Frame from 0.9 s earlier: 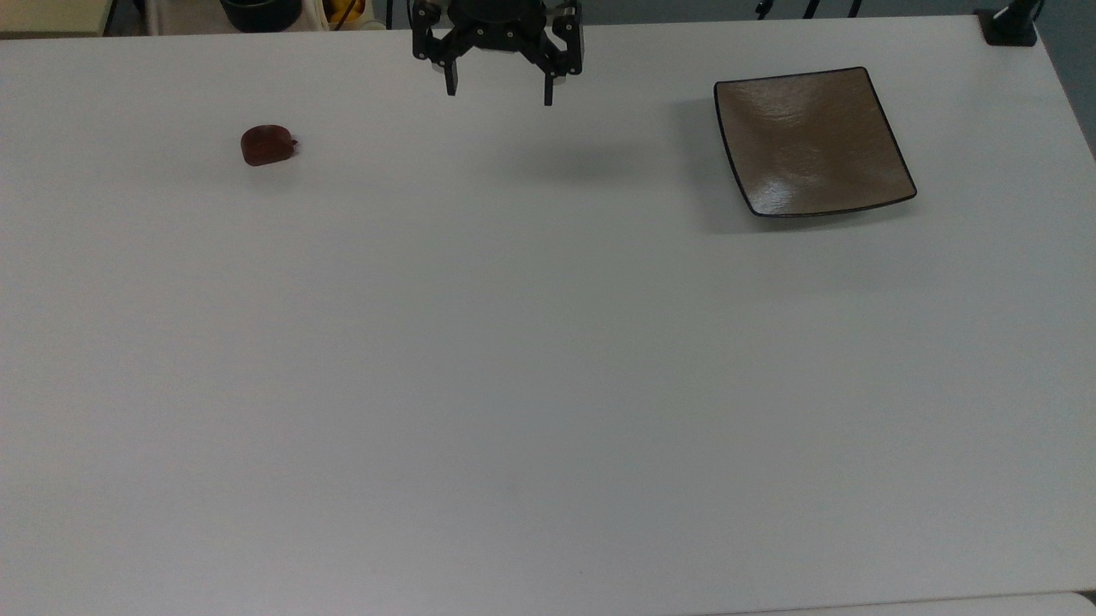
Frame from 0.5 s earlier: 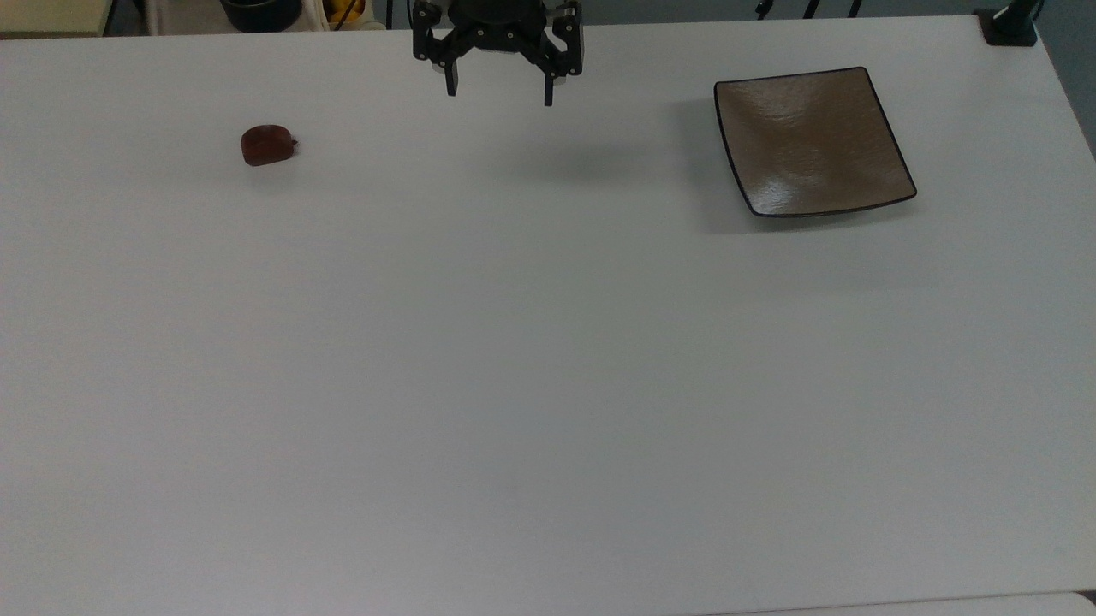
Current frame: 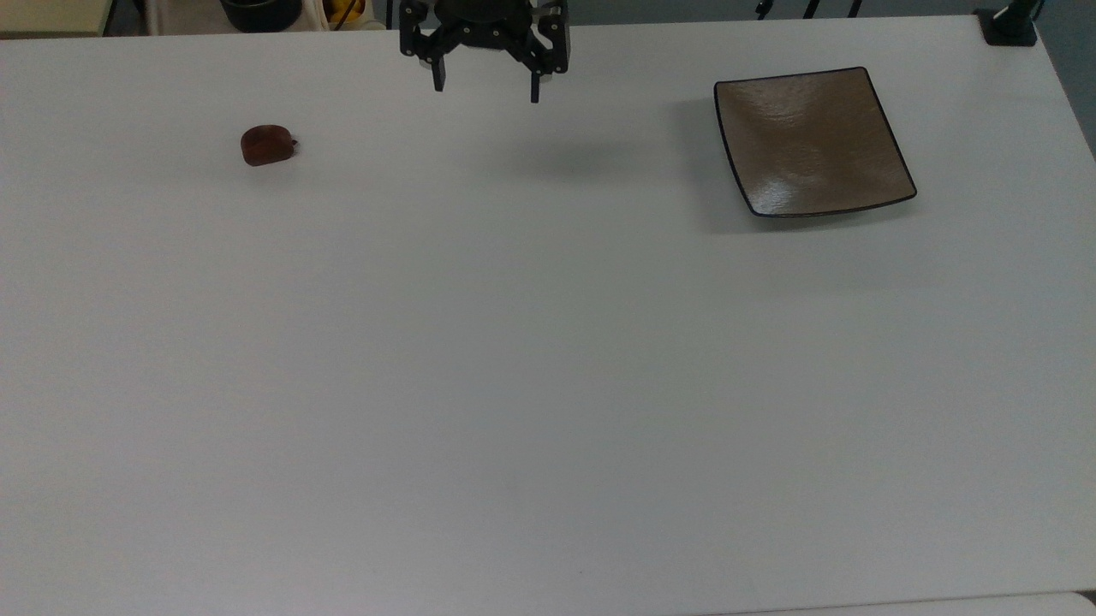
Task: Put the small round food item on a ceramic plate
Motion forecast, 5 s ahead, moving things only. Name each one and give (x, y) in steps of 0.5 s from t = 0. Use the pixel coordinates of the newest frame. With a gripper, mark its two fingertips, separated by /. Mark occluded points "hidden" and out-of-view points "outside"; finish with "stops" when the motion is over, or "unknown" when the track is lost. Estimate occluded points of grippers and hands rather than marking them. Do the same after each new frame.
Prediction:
small dark red pepper: (269, 145) (269, 145) (269, 145) (269, 145) (269, 145) (269, 145) (269, 145) (266, 144) (254, 147) (278, 151) (446, 167)
gripper: (439, 85)/(526, 95) (328, 73)/(404, 97) (237, 51)/(300, 83) (206, 51)/(246, 97) (229, 80)/(250, 130) (239, 97)/(257, 148) (246, 120)/(263, 168) (256, 141)/(264, 162) (245, 149)/(250, 163) (262, 152)/(270, 167) (424, 171)/(436, 185)

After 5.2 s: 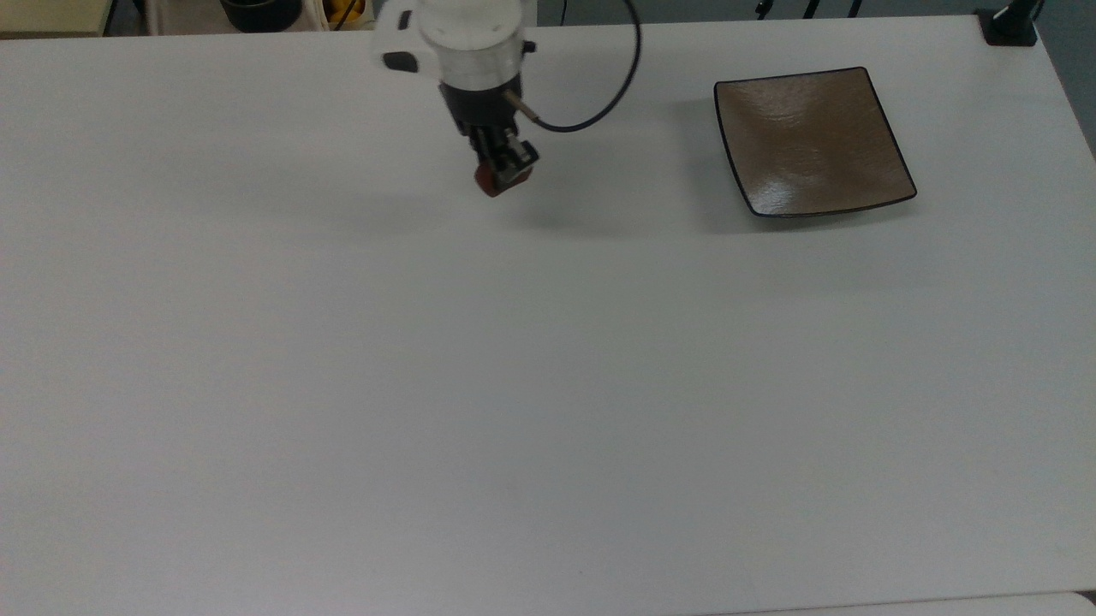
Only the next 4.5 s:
small dark red pepper: (502, 173) (648, 152) (776, 144) (813, 147) stops
gripper: (485, 171)/(498, 185) (636, 149)/(651, 162) (772, 143)/(792, 154) (816, 142)/(868, 162) (816, 136)/(887, 159) (740, 121)/(816, 126) (592, 114)/(667, 120) (489, 91)/(572, 108) (413, 85)/(497, 104) (416, 85)/(501, 103)

